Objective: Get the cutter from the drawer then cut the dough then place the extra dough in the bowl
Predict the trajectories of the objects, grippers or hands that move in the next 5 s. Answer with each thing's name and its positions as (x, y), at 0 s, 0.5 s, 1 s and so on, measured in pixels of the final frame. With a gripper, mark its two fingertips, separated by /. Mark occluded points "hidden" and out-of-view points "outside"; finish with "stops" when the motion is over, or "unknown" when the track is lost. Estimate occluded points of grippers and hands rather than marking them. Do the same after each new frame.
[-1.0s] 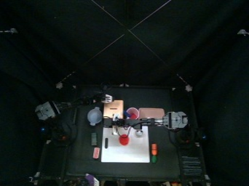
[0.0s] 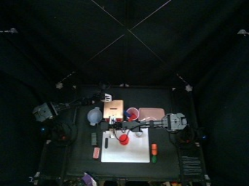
round metal cookie cutter: (139, 133) (139, 133) (139, 133) (139, 133) (139, 132) (130, 135) (125, 138) stops
robot's left gripper: (114, 94)/(115, 95) (112, 107)/(112, 108) (113, 126)/(112, 129) (120, 128)/(120, 134) (120, 127)/(120, 134) (117, 128)/(118, 134) (116, 127)/(116, 134) (116, 127)/(116, 134) (116, 128)/(116, 134) (116, 129)/(116, 138) (120, 135)/(119, 144)
robot's right gripper: (103, 133)/(103, 130) (121, 147)/(120, 144) (143, 141)/(143, 138) (142, 135)/(142, 128) (139, 133)/(140, 129) (130, 139)/(130, 134) (124, 143)/(124, 138) (125, 143)/(124, 138) (125, 144)/(125, 136) (135, 141)/(135, 133) (128, 146)/(128, 138)

